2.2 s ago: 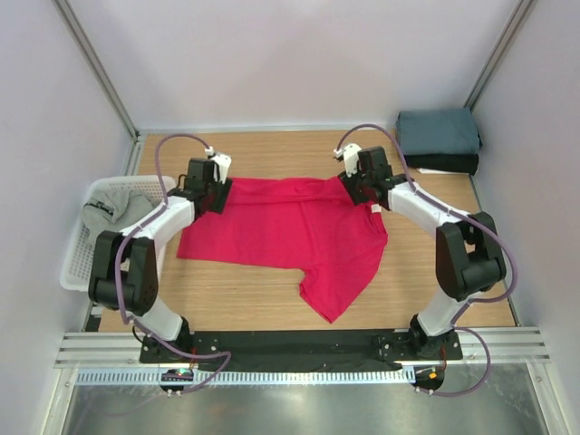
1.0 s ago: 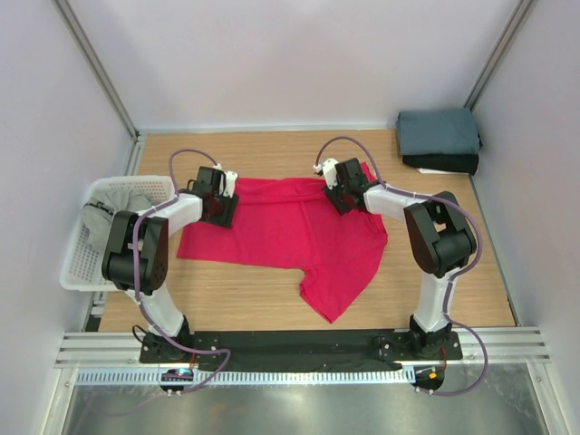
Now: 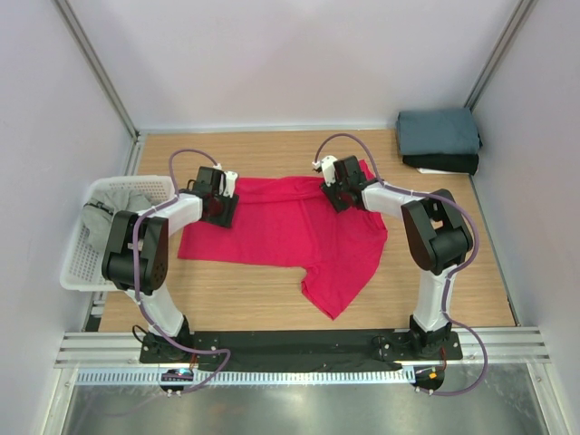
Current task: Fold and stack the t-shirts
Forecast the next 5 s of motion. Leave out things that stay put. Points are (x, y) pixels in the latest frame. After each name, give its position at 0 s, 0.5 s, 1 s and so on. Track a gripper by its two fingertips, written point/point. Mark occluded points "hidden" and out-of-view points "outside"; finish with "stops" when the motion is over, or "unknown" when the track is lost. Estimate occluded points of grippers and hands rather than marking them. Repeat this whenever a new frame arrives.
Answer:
robot's left gripper: (217, 221)/(230, 225) (217, 221)/(230, 225) (217, 221)/(230, 225) (217, 221)/(230, 225) (217, 220)/(230, 224) (215, 219)/(228, 223) (204, 176)/(219, 181) (203, 184)/(217, 188) (206, 191)/(218, 195) (199, 215)/(211, 219) (206, 187)/(217, 190)
robot's right gripper: (333, 205)/(340, 200) (333, 203)/(340, 197) (335, 199)/(340, 195) (336, 200)/(336, 200) (328, 197)/(328, 197) (323, 201)/(329, 196) (344, 178)/(351, 174) (343, 183)/(350, 181) (349, 186)/(357, 184) stops

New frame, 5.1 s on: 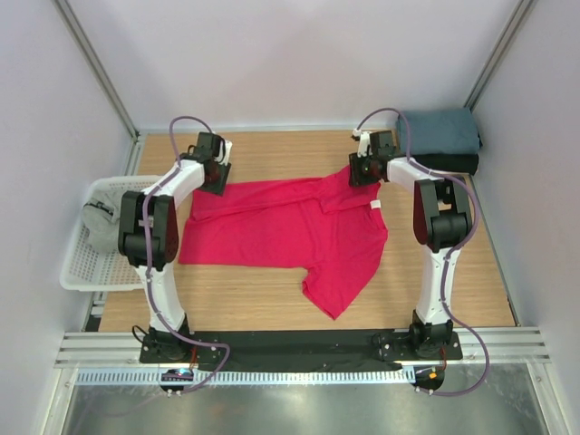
red t-shirt: (294, 234) (295, 231) (298, 222) (300, 211) (303, 208) stops
robot's left gripper: (207, 190)/(218, 193) (208, 197)/(218, 200) (213, 181)/(223, 184) (218, 171)/(228, 174) (216, 172)/(228, 175) (187, 147)/(219, 155) (198, 195)/(228, 202) (196, 198)/(225, 201) (194, 199)/(223, 202) (189, 217)/(214, 216) (191, 231)/(209, 229)
robot's right gripper: (351, 184)/(358, 182) (353, 178)/(361, 177) (357, 175)/(364, 173) (363, 165)/(370, 164) (365, 164)/(373, 163) (373, 162)/(382, 155) (351, 257)/(355, 247) (345, 291)/(345, 280) (347, 292)/(347, 281) (347, 286)/(347, 286) (348, 283)/(348, 283)

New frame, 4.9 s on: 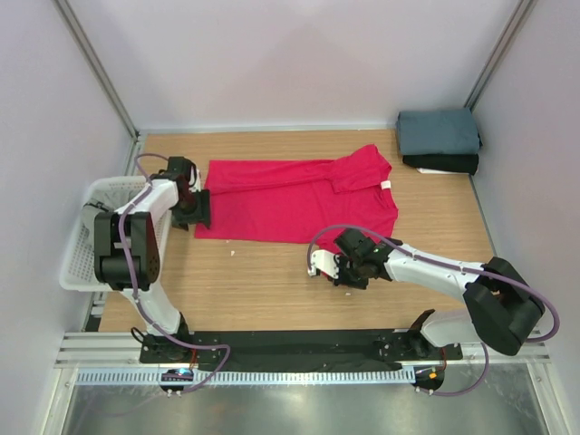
red t-shirt: (303, 208) (303, 208) (303, 206) (304, 200) (304, 191) (304, 187) stops
robot's left gripper: (189, 229)/(208, 227) (193, 236)/(205, 234) (201, 235)/(201, 235) (201, 221)/(201, 221) (202, 188)/(202, 188) (207, 175)/(207, 175) (206, 172)/(206, 172) (196, 181)/(214, 176) (210, 185)/(226, 182) (212, 199)/(228, 196) (213, 201)/(227, 198)
robot's right gripper: (348, 283)/(348, 283) (348, 281)/(348, 281) (351, 273)/(351, 273) (362, 214)/(362, 214) (369, 171)/(369, 171) (362, 151)/(362, 151) (359, 140)/(359, 140) (359, 148)/(366, 141) (372, 158)/(381, 152) (380, 182)/(389, 178) (372, 184)/(380, 180)

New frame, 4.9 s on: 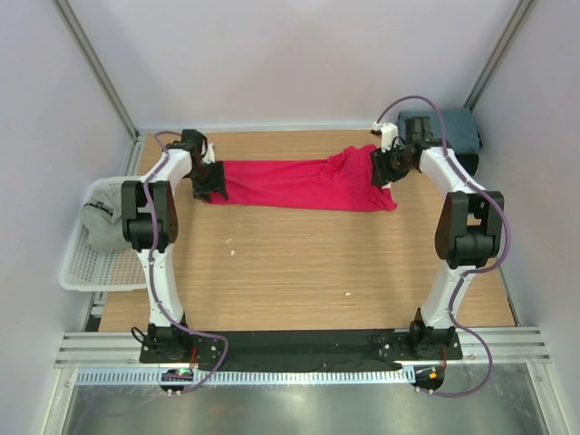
robot's left gripper: (213, 201)/(227, 198) (213, 201)/(227, 198) (212, 201)/(226, 198) (211, 201)/(225, 199) (206, 180)/(223, 179) (219, 200)/(233, 199) stops
robot's right gripper: (373, 183)/(381, 179) (369, 191)/(378, 187) (378, 190)/(378, 190) (386, 192)/(391, 191) (389, 161)/(398, 159) (347, 173)/(352, 172) (328, 159)/(332, 158) (327, 161)/(333, 159) (334, 159)/(340, 156) (330, 174)/(336, 172) (319, 170)/(325, 167)

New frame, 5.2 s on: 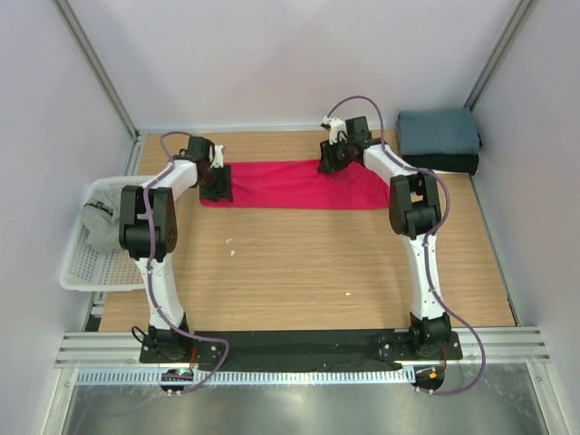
red t-shirt: (303, 182) (303, 185) (304, 185) (304, 183) (293, 187) (291, 194) (304, 208) (308, 215) (308, 215) (310, 216) (316, 218)
robot's left gripper: (219, 201)/(232, 200) (212, 190)/(228, 190) (211, 200)/(225, 202) (219, 207)/(224, 209) (225, 228)/(225, 228) (255, 259)/(255, 259) (292, 282)/(295, 292) (288, 250)/(294, 270) (283, 263)/(287, 278) (290, 273)/(293, 286) (311, 282)/(312, 295)
robot's right gripper: (319, 171)/(325, 168) (339, 158)/(347, 154) (350, 183)/(357, 179) (352, 186)/(360, 183) (348, 176)/(356, 172) (338, 159)/(346, 156) (339, 164)/(346, 160) (346, 166)/(354, 163) (354, 162)/(362, 159) (356, 171)/(364, 169) (348, 161)/(356, 158)

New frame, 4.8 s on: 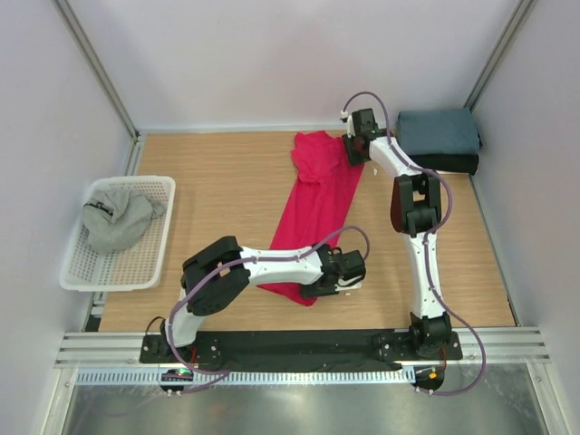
red t-shirt: (313, 217) (319, 220) (320, 224) (320, 225) (320, 225) (320, 225) (320, 225) (320, 225) (320, 224) (322, 209) (324, 194)
robot's left gripper: (300, 277)/(302, 291) (322, 284)/(323, 297) (327, 273)/(329, 304) (305, 219)/(326, 249) (250, 256)/(272, 253) (261, 278)/(275, 269) (275, 289)/(289, 280) (283, 299)/(292, 293) (287, 298)/(287, 298) (293, 267)/(293, 267) (297, 213)/(297, 213)
robot's right gripper: (352, 164)/(360, 162) (345, 159)/(353, 157) (343, 160)/(352, 157) (370, 127)/(390, 126) (356, 243)/(370, 251) (353, 292)/(367, 305) (343, 291)/(356, 303) (335, 296)/(345, 304) (339, 307)/(339, 307) (347, 251)/(347, 251) (351, 210)/(351, 210)

